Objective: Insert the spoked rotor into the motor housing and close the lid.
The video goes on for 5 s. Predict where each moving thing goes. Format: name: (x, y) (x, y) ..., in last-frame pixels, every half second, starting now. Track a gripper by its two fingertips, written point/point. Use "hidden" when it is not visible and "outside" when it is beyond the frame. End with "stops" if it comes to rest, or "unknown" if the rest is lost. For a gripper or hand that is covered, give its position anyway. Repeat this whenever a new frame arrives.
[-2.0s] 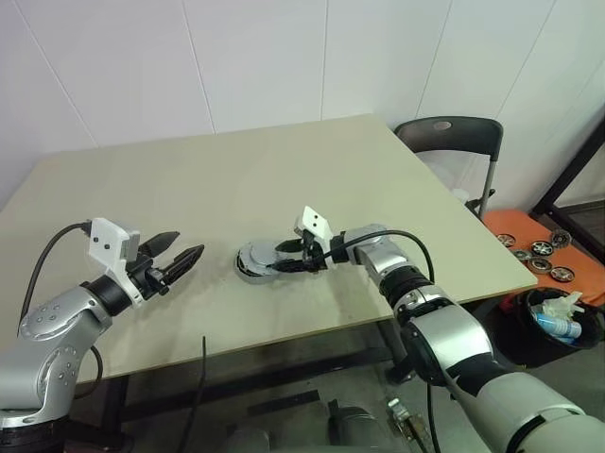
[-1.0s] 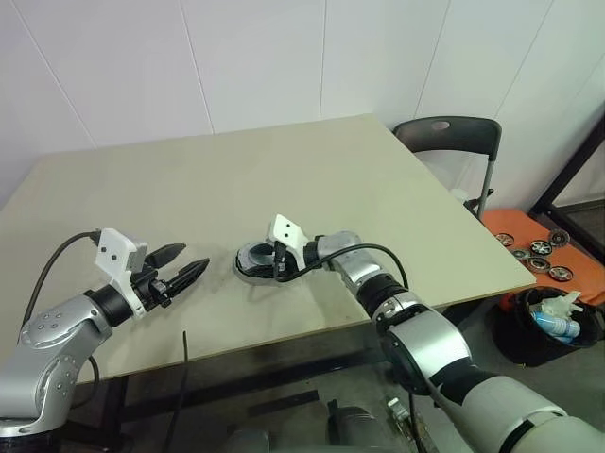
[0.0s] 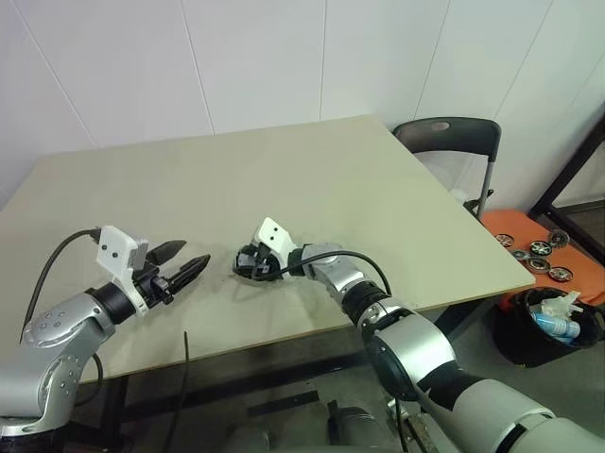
gray round motor lid: (260, 257) (261, 257) (261, 257) (261, 257) (261, 258) (260, 258) (259, 258) (255, 256) (249, 253) (245, 256) (243, 261)
left gripper: (186, 242)/(211, 255) (177, 240)/(201, 254) (151, 254)/(179, 268) (152, 260)/(180, 275) (156, 256)/(182, 271) (138, 258)/(166, 272) (121, 260)/(150, 273) (116, 260)/(146, 271) stops
right gripper: (239, 251)/(233, 270) (216, 213)/(208, 233) (236, 225)/(231, 254) (259, 236)/(250, 270) (265, 234)/(251, 264) (262, 238)/(249, 266) (260, 242)/(248, 268) (256, 241)/(244, 264) (252, 239)/(237, 256) (247, 240)/(233, 262) (244, 245)/(232, 269)

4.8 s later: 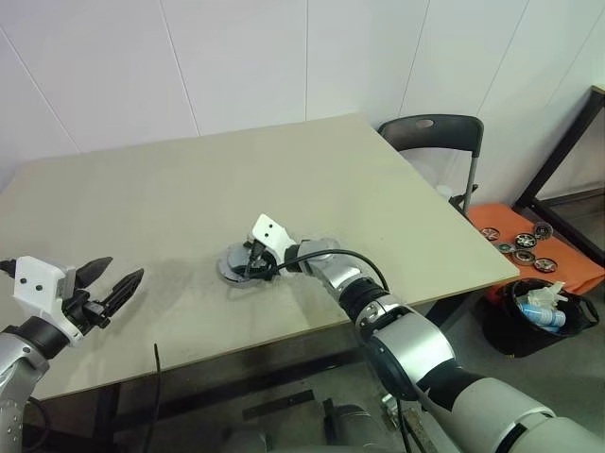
left gripper: (113, 258)/(144, 269) (114, 259)/(144, 270) (114, 260)/(145, 271) (116, 261)/(147, 273) (121, 262)/(150, 273) (121, 262)/(151, 273) (121, 261)/(151, 273) (123, 264)/(153, 276) (149, 260)/(176, 270) (187, 256)/(203, 263) (223, 254)/(226, 256)

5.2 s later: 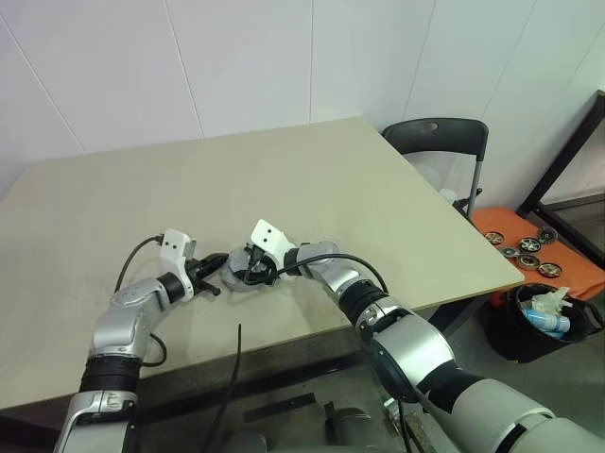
left gripper: (226, 253)/(229, 255) (229, 256)/(232, 258) (231, 257)/(233, 259) (232, 250)/(235, 252) (231, 252)/(233, 254) (217, 238)/(220, 240) (190, 197)/(193, 200) (183, 214)/(186, 217) (185, 219)/(188, 222) (194, 224)/(197, 227) (217, 242)/(220, 244)

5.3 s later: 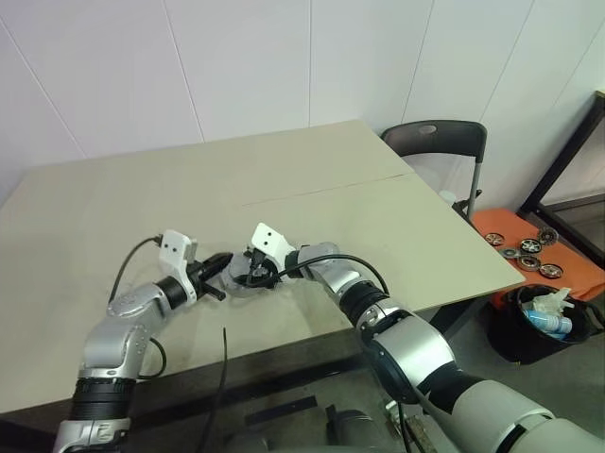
left gripper: (231, 252)/(233, 254) (239, 258)/(241, 261) (245, 258)/(248, 261) (249, 259)/(251, 262) (249, 260)/(251, 263) (249, 252)/(251, 255) (246, 255)/(249, 258) (246, 257)/(249, 260) (245, 258)/(248, 261) (244, 259)/(247, 261) (239, 260)/(242, 262)
right gripper: (244, 253)/(233, 279) (245, 254)/(233, 280) (246, 255)/(234, 281) (247, 256)/(234, 282) (249, 255)/(234, 284) (251, 245)/(236, 274) (263, 216)/(247, 245) (267, 227)/(262, 235) (270, 259)/(267, 263) (264, 279)/(261, 283) (257, 281)/(254, 284)

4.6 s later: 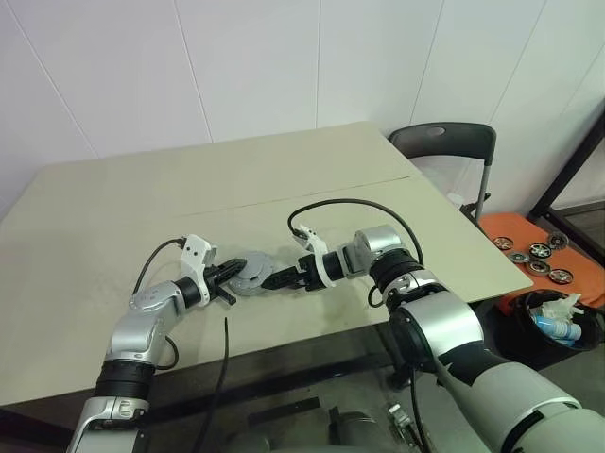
left gripper: (244, 259)/(247, 261) (238, 260)/(241, 263) (232, 262)/(235, 264) (228, 263)/(231, 265) (225, 263)/(227, 266) (221, 267)/(224, 269) (220, 269)/(222, 271) (220, 268)/(223, 270) (220, 270)/(223, 271) (220, 269)/(222, 271) (217, 275)/(220, 278)
right gripper: (263, 282)/(260, 286) (256, 280)/(253, 284) (249, 279)/(246, 282) (243, 277)/(240, 280) (241, 277)/(239, 280) (240, 275)/(238, 279) (239, 272)/(236, 275) (237, 266)/(234, 269) (245, 253)/(243, 256) (246, 251)/(244, 254) (250, 251)/(248, 254)

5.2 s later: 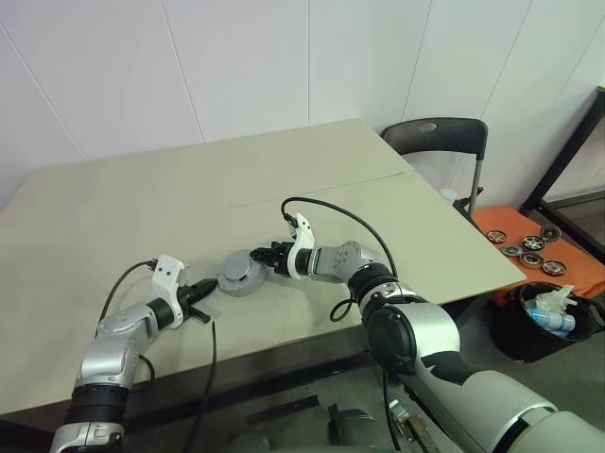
left gripper: (216, 278)/(218, 281) (216, 282)/(219, 285) (195, 262)/(198, 264) (186, 261)/(189, 263) (206, 258)/(209, 261) (231, 254)/(233, 257) (244, 258)/(246, 260) (238, 259)/(241, 262) (230, 261)/(233, 264) stops
right gripper: (251, 251)/(250, 254) (251, 251)/(250, 254) (251, 247)/(249, 250) (255, 250)/(253, 253) (256, 250)/(254, 253) (258, 249)/(256, 252) (260, 249)/(258, 252) (263, 250)/(261, 252) (263, 250)/(261, 253) (263, 247)/(261, 250) (264, 242)/(262, 243)

